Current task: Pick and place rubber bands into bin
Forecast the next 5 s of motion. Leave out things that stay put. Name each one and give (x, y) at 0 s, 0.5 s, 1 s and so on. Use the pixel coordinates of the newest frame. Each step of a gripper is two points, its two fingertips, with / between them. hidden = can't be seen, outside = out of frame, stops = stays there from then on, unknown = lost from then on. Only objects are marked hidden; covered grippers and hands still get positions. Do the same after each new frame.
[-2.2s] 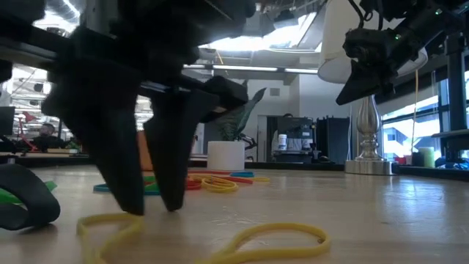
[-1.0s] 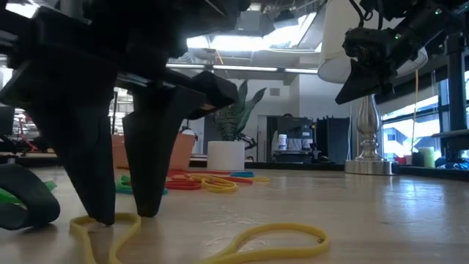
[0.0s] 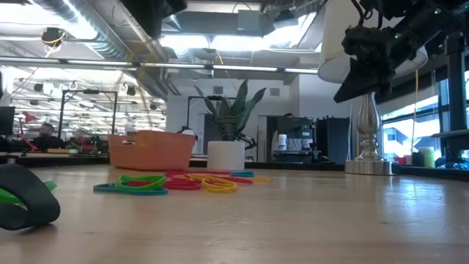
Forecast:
yellow rubber band: (144, 95) (152, 94) (149, 126) hidden hidden hidden hidden hidden hidden hidden hidden
robot's left gripper: (156, 40)/(156, 40) (154, 63)/(154, 63) (154, 109)/(154, 109) (155, 140)/(155, 140) (173, 100)/(174, 100) (188, 73)/(188, 73) (166, 89)/(166, 89) (155, 103)/(155, 103) (151, 90)/(151, 89) stops
robot's right gripper: (334, 102)/(334, 102) (326, 93)/(327, 94) (321, 86)/(321, 87) (320, 86)/(321, 86) (321, 87)/(321, 88) (330, 101)/(330, 101) (331, 99)/(332, 100) (377, 111)/(377, 111) outside outside outside

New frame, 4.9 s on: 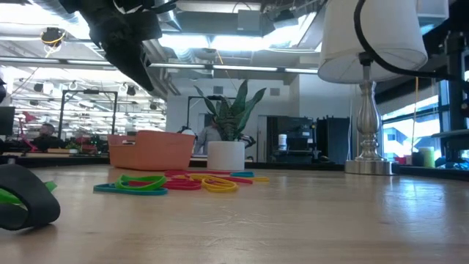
green rubber band: hidden hidden hidden (245, 80) (214, 48) (231, 56) (230, 66) (214, 80) (168, 106) hidden hidden
robot's left gripper: (152, 90)/(152, 90) (154, 89)/(154, 89) (179, 70)/(178, 68) (191, 54)/(188, 43) (220, 52)/(222, 39) (239, 53)/(243, 41) (241, 55)/(241, 55) (231, 72)/(231, 72) (171, 97)/(171, 97) (143, 142)/(144, 142) (140, 145)/(145, 144)
robot's right gripper: outside outside (353, 123)/(353, 123) (230, 67)/(230, 67) (210, 37)/(210, 37) (223, 39)/(223, 39) (225, 42)/(225, 42) (228, 50)/(229, 54) (229, 55)/(232, 61) (233, 61)/(238, 66) (234, 62)/(239, 67)

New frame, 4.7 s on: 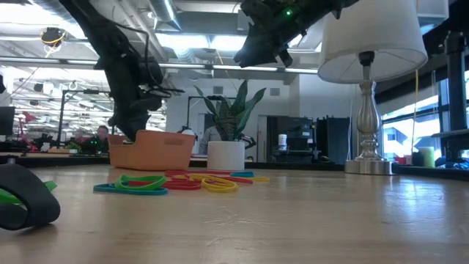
robot's left gripper: (141, 147)/(143, 147) (142, 137)/(148, 135) (150, 110)/(152, 110) (152, 78)/(152, 78) (147, 79)/(147, 79) (139, 70)/(139, 70) (118, 89)/(118, 89) (117, 77)/(117, 77) (115, 74)/(115, 74) (122, 86)/(122, 86) (164, 102)/(164, 102)
robot's right gripper: (234, 62)/(239, 67) (234, 63)/(240, 67) (245, 78)/(250, 81) (243, 113)/(246, 115) (244, 158)/(246, 158) (246, 179)/(247, 179) (201, 104)/(201, 104) (152, 91)/(152, 91) (155, 118)/(162, 120) (181, 106)/(185, 106) (232, 104)/(233, 104)

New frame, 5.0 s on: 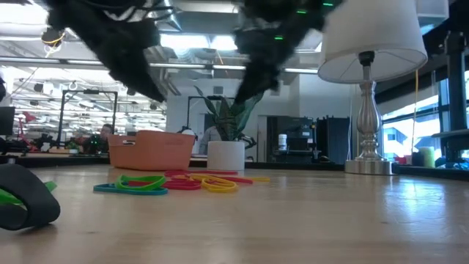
red rubber band: (204, 173) (204, 173) (204, 173) (205, 170) (218, 136) (207, 118) (174, 125) (156, 133) hidden hidden hidden
robot's left gripper: (164, 102)/(164, 102) (216, 125)/(217, 125) (234, 163)/(238, 165) (227, 176)/(228, 177) (228, 111)/(228, 111) (198, 61)/(198, 61) (170, 99)/(170, 99) (160, 125)/(160, 125) (154, 126)/(158, 125) (160, 117)/(162, 117) (165, 88)/(165, 88)
robot's right gripper: (232, 104)/(233, 104) (296, 110)/(296, 110) (308, 116)/(308, 117) (309, 117)/(309, 118) (308, 117)/(308, 117) (301, 110)/(301, 110) (297, 108)/(297, 108) (294, 104)/(294, 105) stops

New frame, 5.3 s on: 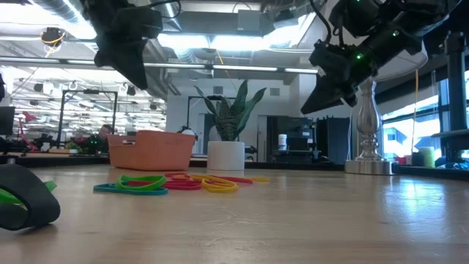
teal rubber band: (130, 189) (130, 189) (130, 189) (130, 189) (131, 189) (132, 189) (133, 189) (133, 189) (133, 189) (154, 139) (174, 88)
green rubber band: (141, 183) (141, 183) (141, 183) (141, 183) (141, 183) (141, 183) (141, 183) (141, 183) (141, 183) (150, 180) (159, 178)
robot's left gripper: (145, 90)/(145, 90) (148, 89)/(148, 89) (144, 91)/(144, 91) (142, 84)/(142, 84) (152, 127)/(152, 127) (144, 194)/(143, 196) (154, 136)/(154, 136) (151, 150)/(151, 150) (140, 191)/(140, 193) (163, 116)/(163, 116) (185, 51)/(185, 51)
robot's right gripper: (300, 113)/(301, 113) (305, 118)/(305, 118) (322, 133)/(323, 134) (346, 132)/(346, 132) (384, 129)/(383, 129) (383, 126)/(382, 126) (379, 123)/(378, 123) (376, 122)/(375, 122) (376, 121)/(375, 122) (375, 121)/(374, 121) (364, 115)/(363, 115)

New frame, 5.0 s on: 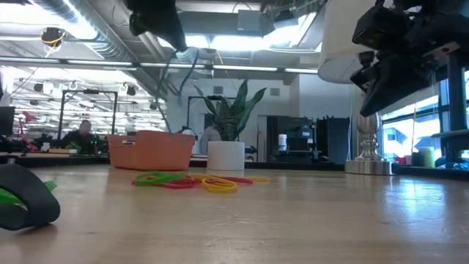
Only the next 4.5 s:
teal rubber band: (174, 88) (184, 87) (177, 98) (169, 110) hidden hidden hidden hidden hidden hidden
robot's left gripper: (185, 51)/(185, 51) (190, 45)/(190, 45) (182, 61)/(182, 61) (169, 81)/(169, 81) (170, 126)/(170, 126) (165, 149)/(167, 148) (160, 108)/(166, 106) (153, 89)/(153, 89) (105, 129)/(105, 129) (103, 115)/(103, 115)
robot's right gripper: (364, 115)/(363, 115) (355, 110)/(354, 110) (340, 113)/(339, 113) (317, 107)/(318, 108) (311, 106)/(311, 106) (310, 105)/(310, 105) (311, 105)/(311, 105) (307, 99)/(307, 99) (269, 73)/(269, 73) (187, 114)/(188, 114)

